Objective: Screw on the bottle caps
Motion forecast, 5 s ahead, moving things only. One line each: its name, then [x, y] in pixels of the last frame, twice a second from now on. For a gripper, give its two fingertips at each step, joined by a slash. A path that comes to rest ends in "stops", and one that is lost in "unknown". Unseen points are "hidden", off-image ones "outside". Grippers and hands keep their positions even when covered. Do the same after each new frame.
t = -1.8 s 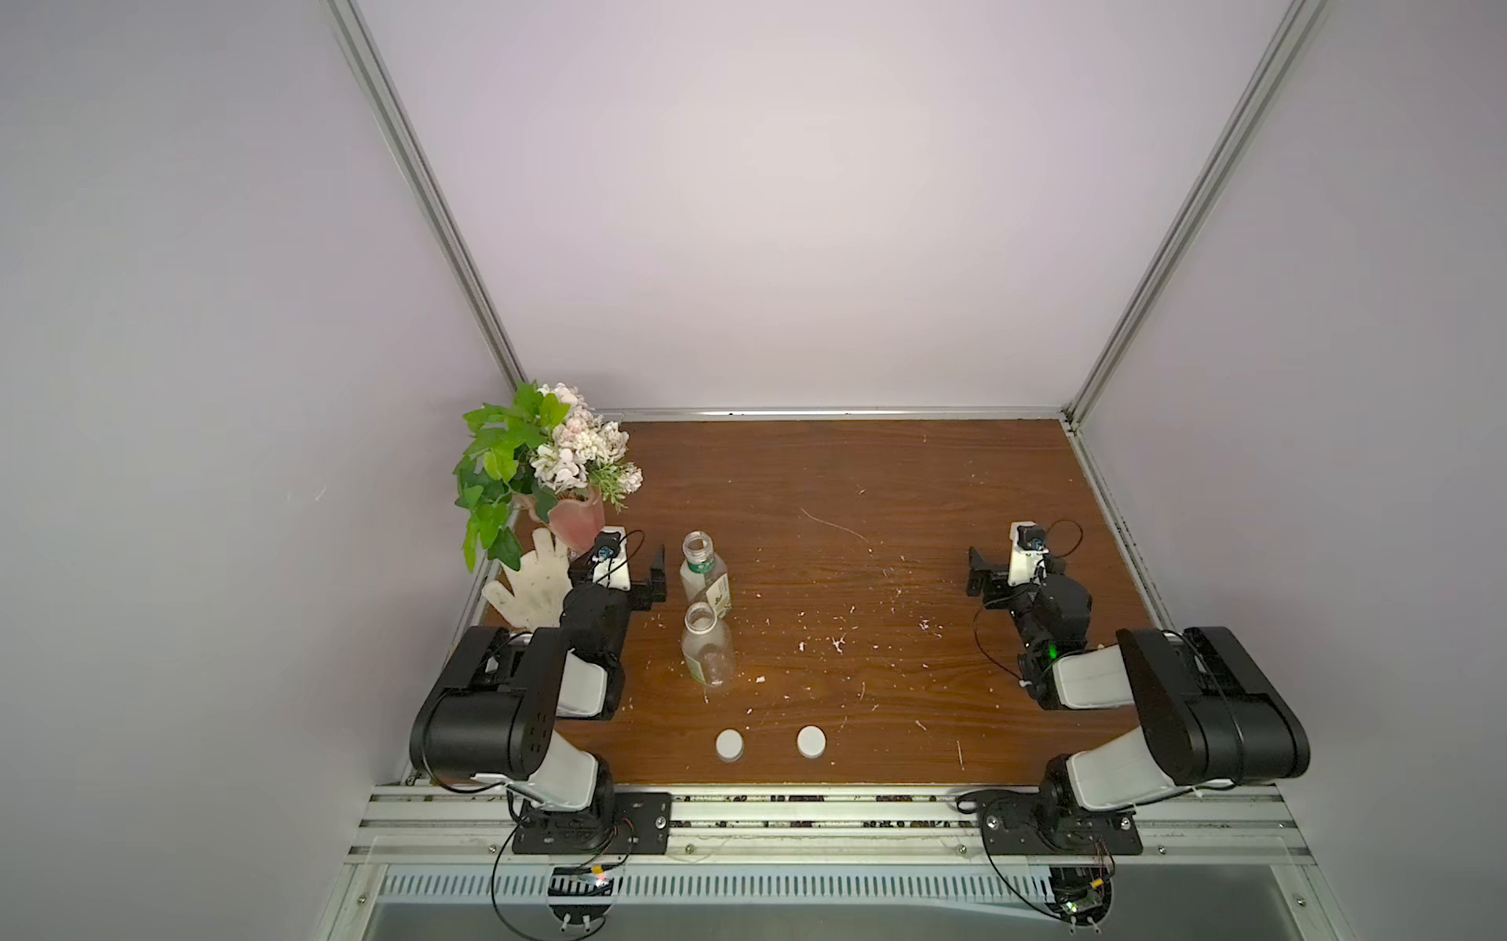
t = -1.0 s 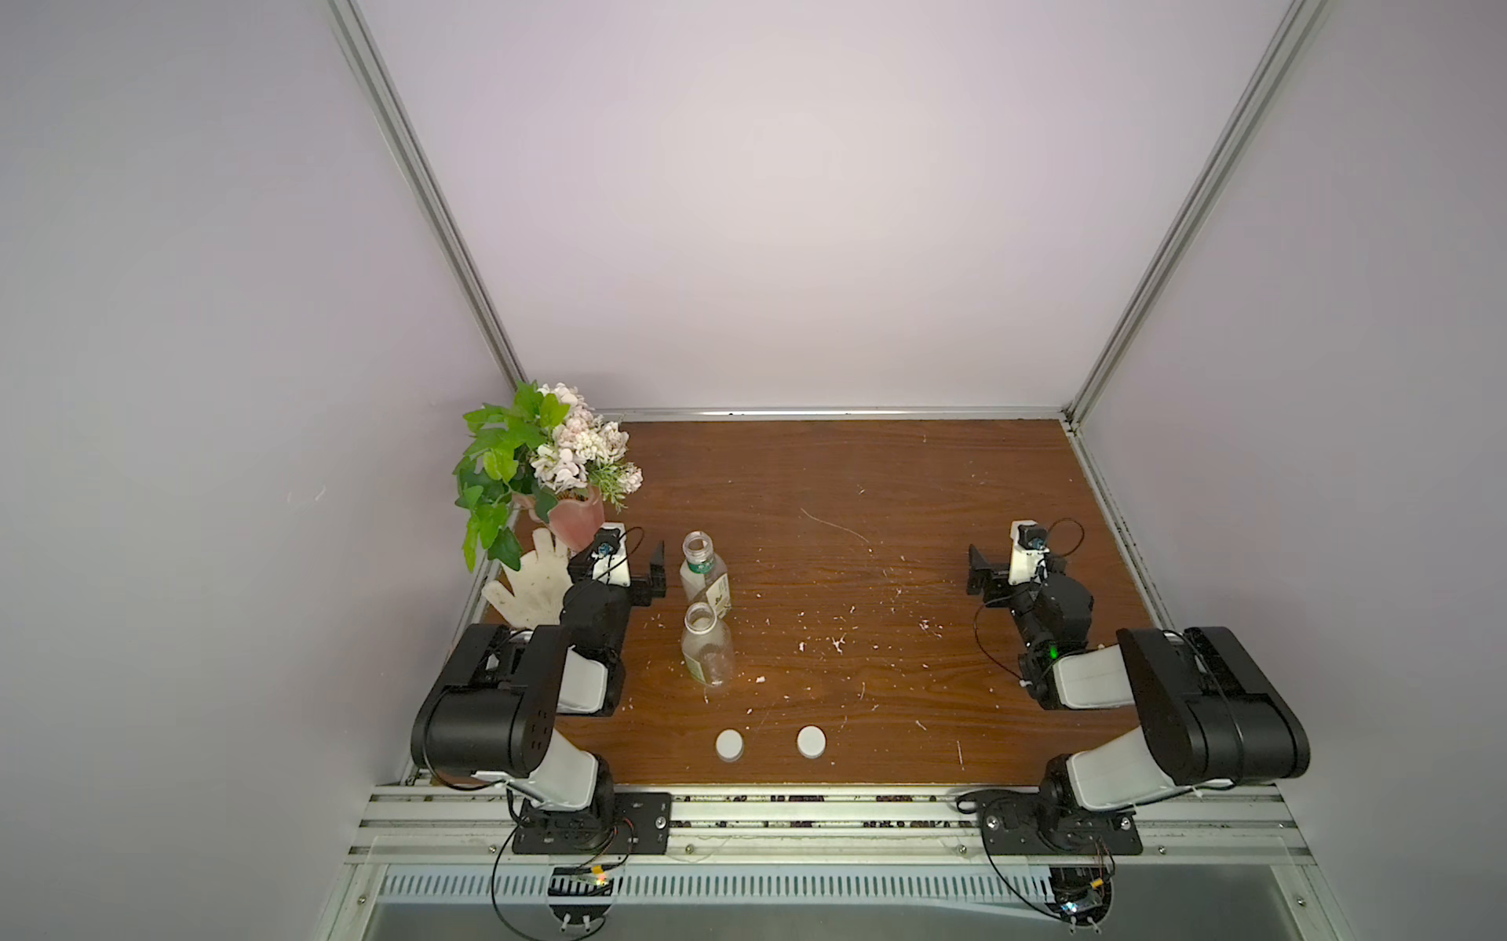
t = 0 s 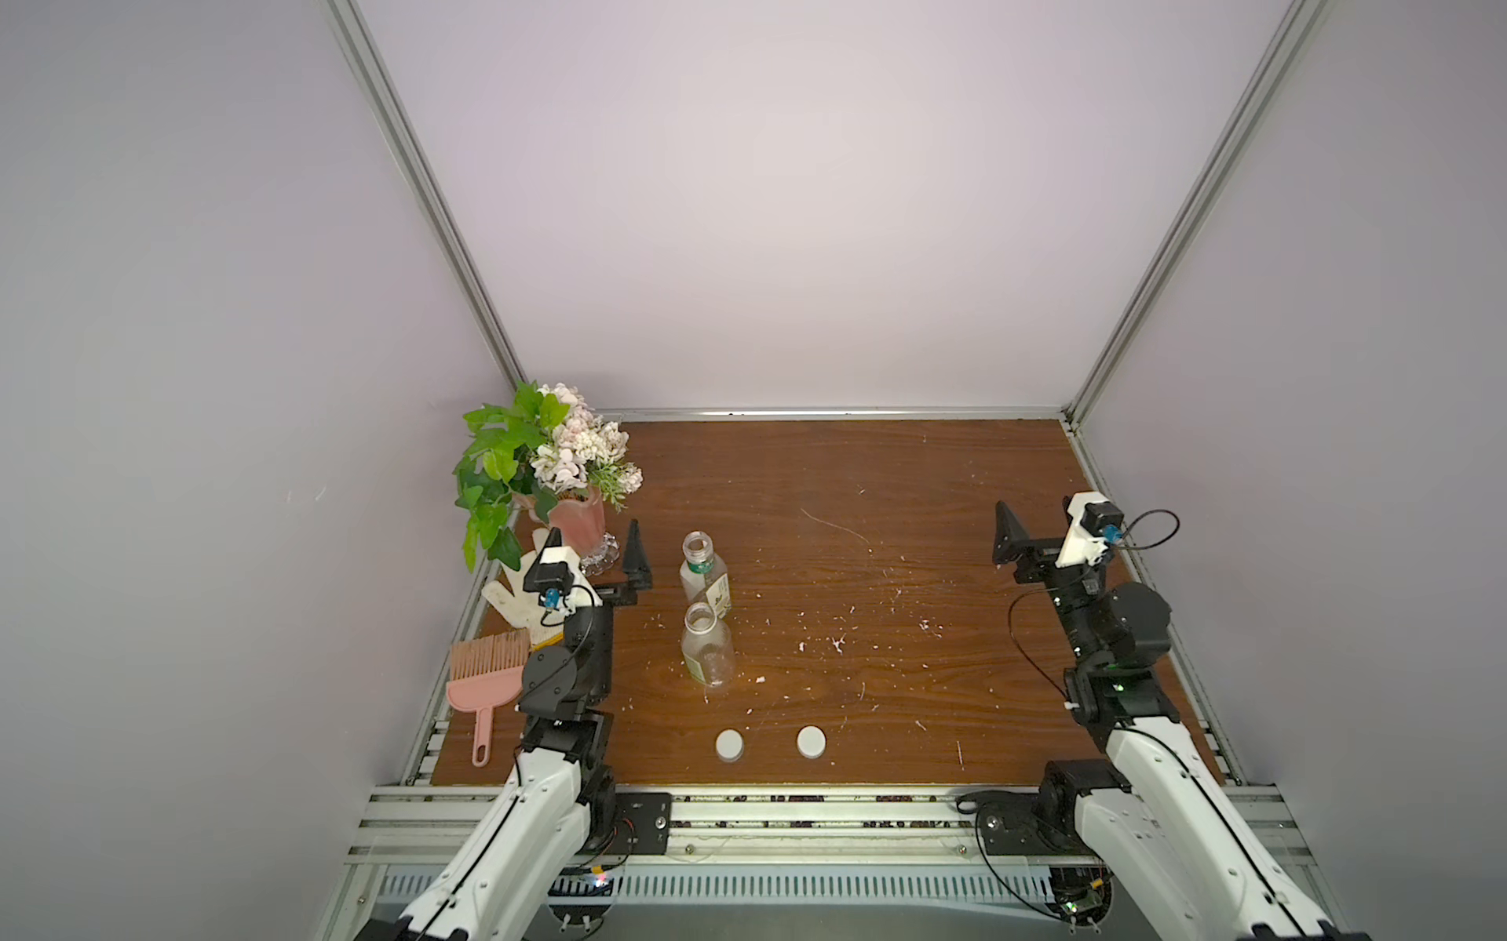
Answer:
clear bottle with yellow-green label: [709, 647] [709, 647] [709, 647] [709, 647] [709, 647] [709, 647] [712, 646] [731, 639] [754, 628] [784, 609] [813, 590]
robot's left gripper: [567, 527]/[633, 523] [590, 483]/[650, 470] [601, 528]/[660, 514] [663, 576]/[726, 574] [668, 617]/[728, 617] [676, 618]/[723, 619] [687, 621]/[722, 623] [708, 619]/[734, 623] [754, 589]/[779, 595] [808, 562]/[832, 569] [815, 555]/[846, 565]
robot's right gripper: [1000, 503]/[1063, 498] [1019, 510]/[1070, 536] [956, 539]/[1011, 547] [914, 568]/[970, 564] [895, 573]/[952, 565] [884, 576]/[941, 565] [885, 576]/[942, 565] [887, 575]/[944, 565] [894, 582]/[952, 571] [904, 594]/[962, 585] [905, 598]/[963, 589]

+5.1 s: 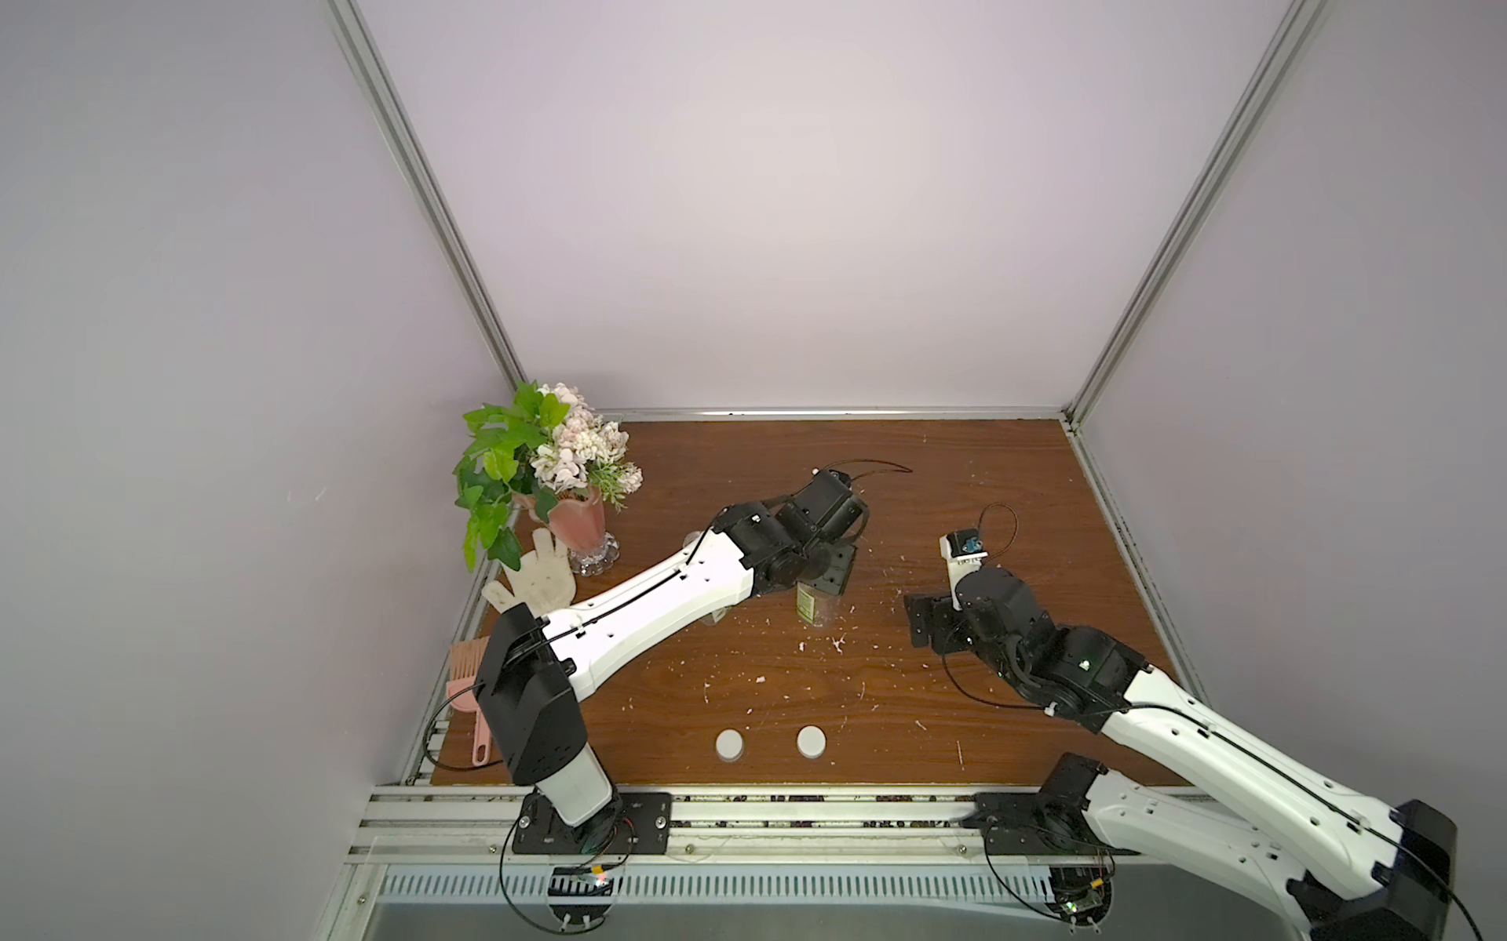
white bottle cap: [810, 741] [810, 741] [810, 741] hidden hidden hidden hidden [858, 682] [886, 657] [899, 645] [901, 643]
robot's left gripper: [812, 555]/[847, 566] [783, 547]/[844, 566] [699, 501]/[769, 514] [644, 508]/[717, 517] [647, 509]/[720, 521] [654, 513]/[726, 527] [678, 517]/[748, 533] [750, 536]/[808, 569] [776, 559]/[827, 595] [783, 555]/[835, 586] [788, 555]/[839, 583]
robot's right gripper: [905, 598]/[963, 589] [885, 624]/[940, 607] [832, 727]/[879, 682] [809, 766]/[840, 722] [803, 762]/[828, 727] [802, 754]/[819, 729] [807, 741]/[823, 719] [855, 684]/[875, 670] [883, 658]/[905, 648] stops

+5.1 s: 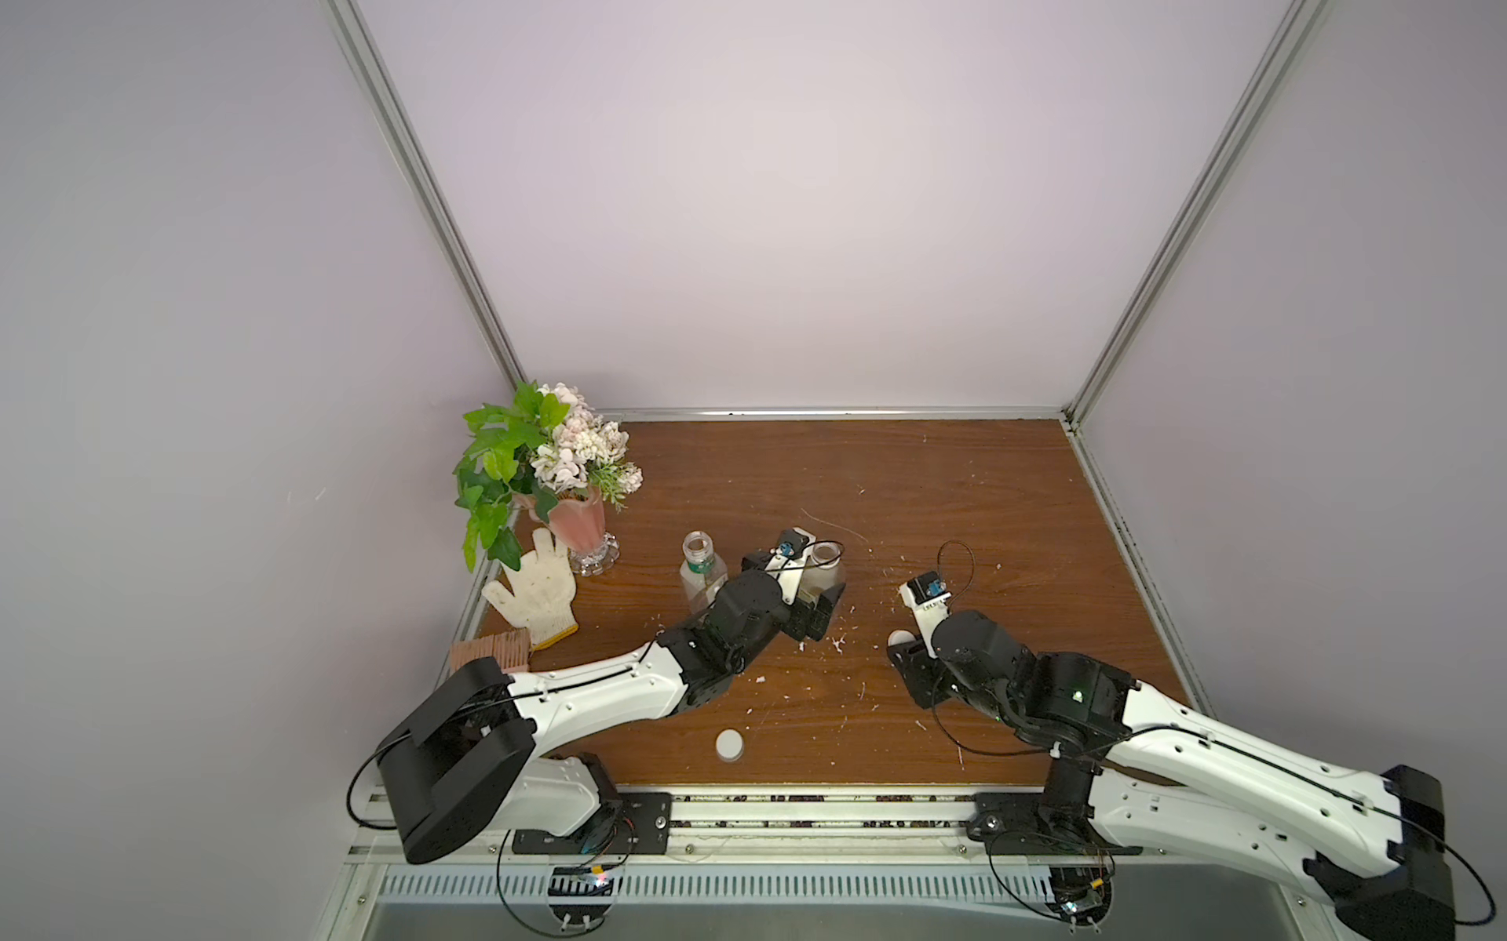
clear bottle with yellow-green label: [819, 586] [819, 586] [824, 586] [829, 589] [835, 594] [852, 612] [874, 626] stops
white bottle cap: [902, 642] [902, 636] [908, 621] [914, 611] [915, 605] [909, 598] stops
robot's left gripper: [789, 556]/[839, 584] [798, 558]/[840, 582] [810, 563]/[843, 586] [822, 567]/[851, 589] [828, 573]/[853, 594] [851, 593]/[872, 619] [871, 605]/[892, 635] [876, 610]/[896, 642] stops
robot's right gripper: [890, 650]/[912, 640] [890, 642]/[913, 633] [898, 628]/[921, 620] [902, 617]/[926, 610] [903, 609]/[926, 603] stops

